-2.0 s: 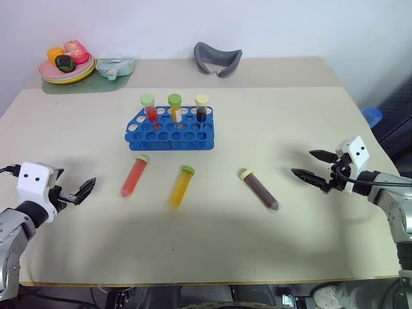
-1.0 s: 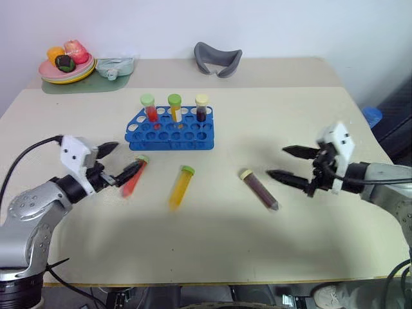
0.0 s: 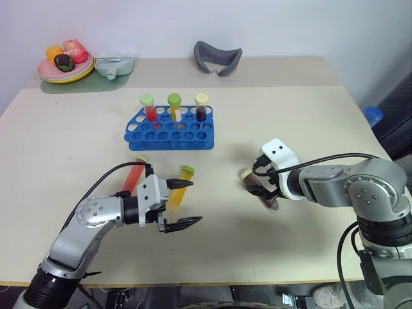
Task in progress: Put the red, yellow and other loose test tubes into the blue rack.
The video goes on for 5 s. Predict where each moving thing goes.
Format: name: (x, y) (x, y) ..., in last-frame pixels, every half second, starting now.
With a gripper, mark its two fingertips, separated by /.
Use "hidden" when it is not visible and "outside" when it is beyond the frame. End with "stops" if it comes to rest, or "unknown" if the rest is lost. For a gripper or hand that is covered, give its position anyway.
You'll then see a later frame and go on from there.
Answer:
dark brown test tube with cream cap: (259, 189) (260, 189) (256, 182) (226, 148) (189, 113) (184, 107) (187, 110) (190, 114) (193, 116) (196, 117) (196, 117)
red test tube with pale green cap: (134, 176) (134, 176) (134, 176) (133, 176) (130, 178) (129, 178) stops
left gripper: (194, 183)/(203, 218) (189, 179)/(199, 212) (180, 175)/(192, 206) (158, 161)/(176, 184) (136, 137)/(162, 151) (143, 136)/(170, 151) (146, 142)/(171, 157) (149, 149)/(173, 163) (150, 153)/(174, 167) stops
right gripper: (259, 171)/(248, 189) (260, 176)/(249, 189) (255, 172)/(245, 180) (229, 136)/(215, 145) (194, 105)/(179, 110) (189, 98)/(174, 103) (192, 101)/(178, 106) (196, 104)/(181, 108) (198, 106)/(184, 110) (202, 108)/(187, 111) (202, 108)/(186, 112)

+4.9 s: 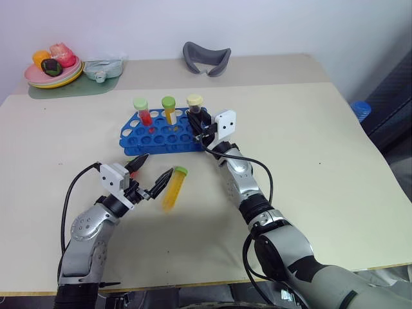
right gripper: (202, 109)/(187, 111) (202, 106)/(185, 115) (202, 106)/(182, 116) (202, 105)/(178, 117) (201, 107)/(178, 118) (200, 109)/(182, 117) (199, 110)/(186, 117) (201, 111)/(189, 116) (202, 111)/(190, 116) (204, 113)/(192, 117) (208, 114)/(193, 119)

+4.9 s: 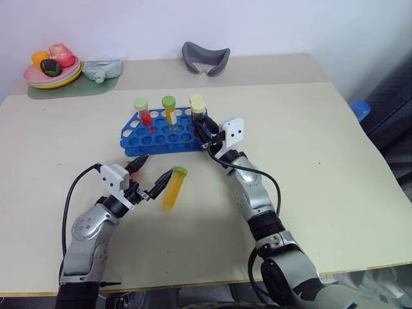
dark brown test tube with cream cap: (199, 123) (200, 129) (202, 129) (205, 129) (206, 129) stops
yellow test tube with green cap: (174, 189) (174, 189) (176, 189) (178, 188) (180, 188) (182, 187) (181, 187) (176, 184) (169, 182) (162, 182) (150, 174)
red test tube with pale green cap: (126, 180) (126, 180) (128, 178) (131, 177) stops
blue test tube rack: (166, 131) (167, 131) (169, 131) (172, 130) (173, 130) stops
left gripper: (149, 154)/(173, 169) (149, 155)/(173, 169) (133, 145)/(158, 159) (117, 136)/(143, 149) (142, 155)/(167, 168) (171, 178)/(196, 187) (175, 181)/(197, 188) (171, 179)/(188, 184) (166, 176)/(180, 181) (160, 173)/(172, 178) (150, 164)/(163, 171)
right gripper: (205, 116)/(193, 120) (218, 105)/(194, 116) (220, 127)/(201, 143) (223, 148)/(207, 171) (231, 160)/(220, 185) (242, 173)/(235, 202) (243, 177)/(237, 206) (242, 176)/(235, 206) (241, 175)/(234, 205) (240, 174)/(233, 204) (238, 173)/(230, 202)

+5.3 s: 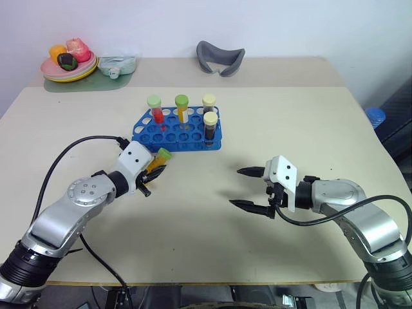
yellow test tube with green cap: (151, 168) (155, 130) (171, 113) (181, 113) (182, 117) (182, 117) (181, 119) (181, 125) (181, 131) stops
red test tube with pale green cap: (131, 173) (125, 171) (121, 171) (120, 171) (120, 171) (120, 171) (120, 171) (120, 171) (120, 171) hidden (120, 172)
left gripper: (153, 158)/(166, 165) (149, 118)/(165, 126) (165, 101)/(181, 105) (175, 102)/(191, 104) (176, 107)/(191, 109) (176, 107)/(191, 109) (175, 109)/(190, 111) (174, 111)/(191, 115) (158, 99)/(187, 108) (120, 76)/(155, 82) (106, 117)/(135, 124)
right gripper: (237, 171)/(229, 201) (236, 171)/(228, 200) (236, 159)/(225, 185) (237, 153)/(224, 177) (238, 152)/(224, 174) (239, 152)/(225, 175) (239, 153)/(225, 175) (239, 153)/(225, 175) (239, 153)/(224, 175) (238, 153)/(225, 176) (238, 166)/(231, 193)

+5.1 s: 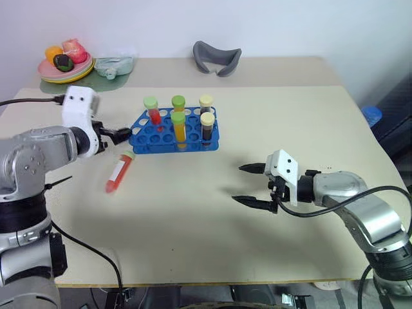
red test tube with pale green cap: (120, 172) (117, 173) (117, 173) (117, 173) (115, 173) (109, 148) (114, 110) (139, 111) (151, 116) (154, 118) (154, 118)
left gripper: (103, 125)/(131, 132) (104, 154)/(131, 162) (107, 159)/(132, 167) (107, 160)/(132, 168) (108, 162)/(127, 168) (103, 139)/(118, 142) (106, 100)/(123, 101) (129, 100)/(147, 101) (142, 106)/(159, 106) (145, 108)/(161, 108) (144, 109)/(160, 109)
right gripper: (238, 168)/(232, 197) (235, 168)/(229, 199) (231, 165)/(223, 194) (222, 160)/(212, 190) (218, 159)/(208, 189) (217, 159)/(208, 189) (217, 157)/(207, 186) (218, 153)/(207, 181) (220, 151)/(208, 178) stops

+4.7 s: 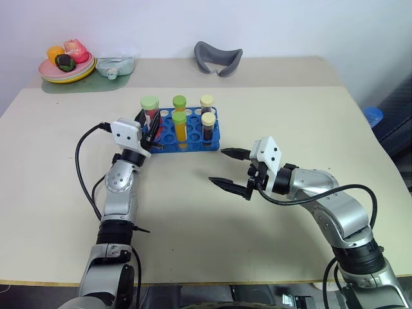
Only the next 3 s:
red test tube with pale green cap: (153, 118) (154, 118) (154, 120) (154, 126) (154, 128) stops
left gripper: (144, 109)/(160, 109) (145, 109)/(161, 109) (145, 111)/(161, 111) (145, 117)/(162, 117) (122, 129)/(144, 135) (99, 142)/(125, 153) (91, 151)/(118, 164)
right gripper: (221, 151)/(209, 178) (221, 152)/(209, 178) (221, 153)/(209, 179) (221, 153)/(209, 180) (246, 154)/(232, 179) (271, 155)/(256, 178) (286, 156)/(272, 178)

